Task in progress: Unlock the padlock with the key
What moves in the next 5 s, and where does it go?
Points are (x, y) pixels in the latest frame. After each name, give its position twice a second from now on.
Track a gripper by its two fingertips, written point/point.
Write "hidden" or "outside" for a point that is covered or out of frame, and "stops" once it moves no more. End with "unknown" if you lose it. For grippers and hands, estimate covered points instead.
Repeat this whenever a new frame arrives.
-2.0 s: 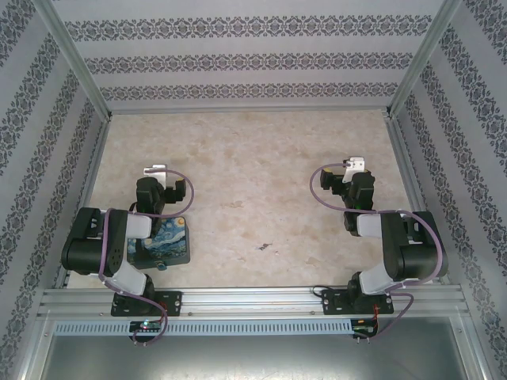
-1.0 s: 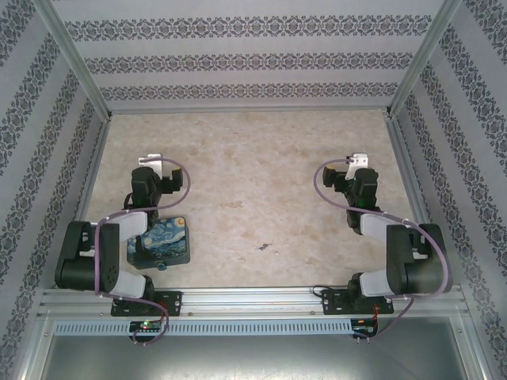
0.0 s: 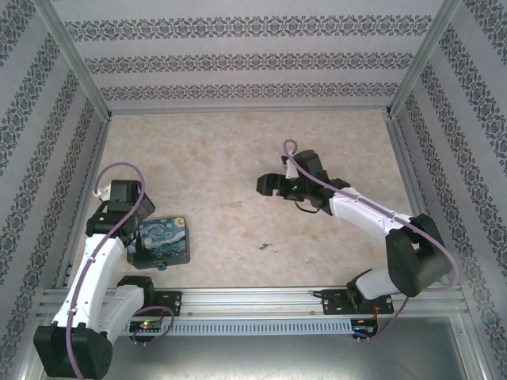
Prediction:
Starry Night tin box: (158, 242) (158, 242) (173, 243) (179, 239) (198, 222) (217, 208) (232, 203) (243, 199) stops
small blue padlock: (162, 266) (162, 266) (171, 267) (179, 262) (201, 243) (221, 229) (233, 225) (243, 221) stops
robot's left gripper: (114, 221)/(141, 203) (128, 235)/(154, 218) (142, 233)/(164, 215) (148, 235)/(169, 217) (168, 225)/(190, 210) (201, 193)/(225, 182) (216, 194)/(240, 185) (210, 182)/(234, 172) (197, 177)/(223, 167) (193, 185)/(218, 175) (195, 187)/(219, 177)
robot's right gripper: (259, 185)/(278, 189) (222, 207)/(241, 208) (205, 224)/(221, 225) (198, 235)/(209, 236) (211, 205)/(219, 207) (243, 181)/(252, 186) (252, 184)/(267, 193) (263, 182)/(280, 191) (260, 226)/(277, 225) (262, 234)/(275, 237) (254, 226)/(269, 228)

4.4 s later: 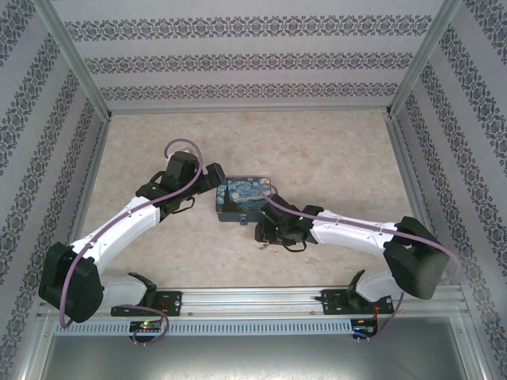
robot's right gripper: (260, 235)/(274, 237) (255, 225)/(270, 229) (252, 232)/(267, 233) (250, 235)/(264, 236) (250, 249)/(265, 249) (256, 246)/(272, 246) (259, 245)/(271, 253) (262, 248)/(272, 257) (262, 251)/(271, 260) (266, 255)/(271, 260) (262, 253)/(262, 254)

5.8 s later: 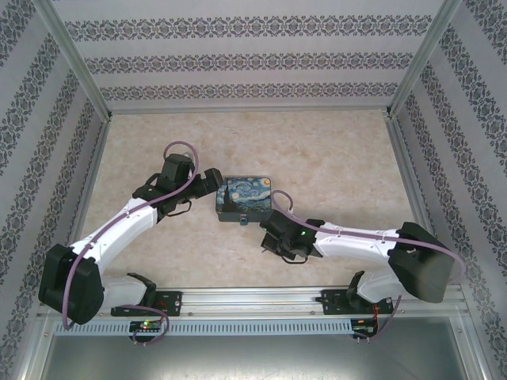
small silver keys on ring: (267, 249) (269, 230) (266, 188) (254, 169) (249, 168) stops
robot's left gripper: (194, 189)/(218, 179) (202, 193)/(223, 181) (221, 178)/(231, 159) (231, 173)/(237, 156) (241, 171)/(242, 156) (243, 166)/(242, 154) (242, 165)/(242, 155) (243, 167)/(242, 159) (243, 165)/(243, 161) (241, 171)/(241, 161) (241, 173)/(241, 163)
robot's right gripper: (270, 244)/(271, 244) (273, 225)/(273, 225) (266, 183)/(266, 184) (253, 169)/(254, 169) (247, 167)/(247, 167) stops

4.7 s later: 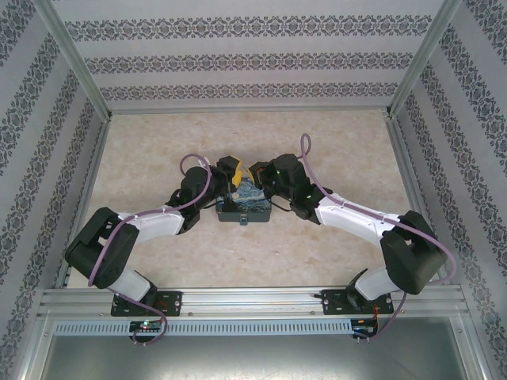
small silver keys on ring: (247, 170) (246, 171) (246, 170) (246, 172) (247, 174) (249, 175) (250, 176) (250, 175) (252, 173) (256, 171) (260, 169)
robot's left gripper: (241, 172)/(241, 161) (242, 173)/(242, 164) (243, 170)/(243, 164) (243, 168)/(243, 165) (244, 167)/(244, 167) (247, 167)/(247, 167) (247, 169)/(247, 169) (246, 169)/(247, 169) (246, 169)/(247, 169) (246, 169)/(246, 169) (240, 176)/(251, 159)
robot's right gripper: (249, 169)/(249, 170) (248, 170)/(248, 171) (247, 170)/(247, 170) (248, 172)/(248, 173) (250, 173)/(250, 174) (271, 166)/(274, 176) (260, 175)/(267, 176) (248, 176)/(253, 177) (247, 175)/(251, 175) (248, 174)/(248, 174) (262, 169)/(262, 169)

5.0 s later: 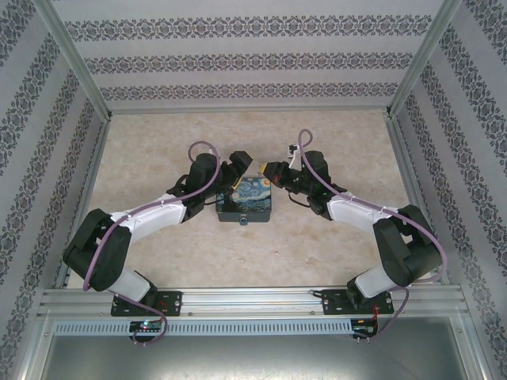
small silver keys on ring: (260, 169) (255, 168) (251, 168) (251, 167) (250, 167) (249, 167) (241, 168) (237, 168) stops
robot's left gripper: (241, 176)/(251, 159) (246, 164)/(252, 156) (250, 162)/(254, 155) (251, 160)/(253, 156) (252, 158)/(252, 157) (249, 159)/(249, 158) (240, 162)/(240, 162) (234, 161)/(234, 161) stops
robot's right gripper: (262, 169)/(262, 169) (258, 165)/(258, 165) (254, 166)/(254, 167) (252, 167)/(252, 167) (251, 165)/(251, 165) (262, 166)/(264, 173) (251, 151)/(253, 159) (243, 154)/(245, 160) (238, 155)/(239, 161) (237, 160)/(238, 165) (236, 163)/(236, 166)

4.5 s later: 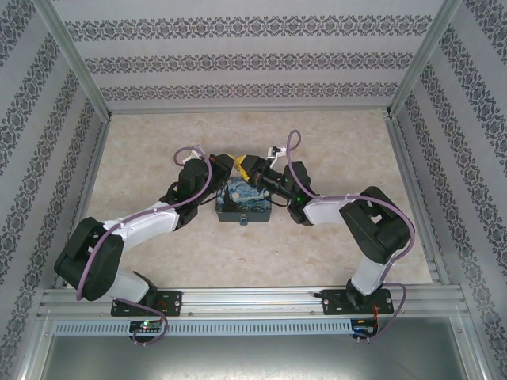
Starry Night tin box: (243, 199) (243, 199) (243, 199) (243, 199) (243, 199) (243, 199) (243, 199) (243, 199) (243, 199) (239, 197) (237, 191)
small silver keys on ring: (235, 166) (235, 167) (235, 167) (234, 168) (234, 170) (234, 170) (242, 183) (245, 195) (248, 207) (246, 204) (245, 199)
robot's left gripper: (233, 158)/(233, 158) (233, 158)/(233, 158) (233, 158)/(233, 158) (233, 159)/(233, 159) (233, 160)/(233, 160) (231, 161)/(231, 161) (215, 173)/(226, 155) (212, 212)/(232, 205) (221, 226)/(241, 224) (224, 223)/(245, 221) (228, 213)/(249, 210)
robot's right gripper: (237, 160)/(237, 165) (236, 163)/(236, 165) (235, 163)/(235, 166) (235, 166)/(235, 167) (236, 167)/(236, 168) (236, 167)/(236, 168) (246, 181)/(246, 181) (254, 202)/(254, 202) (254, 208)/(254, 209) (251, 202)/(251, 202) (250, 195)/(250, 195)

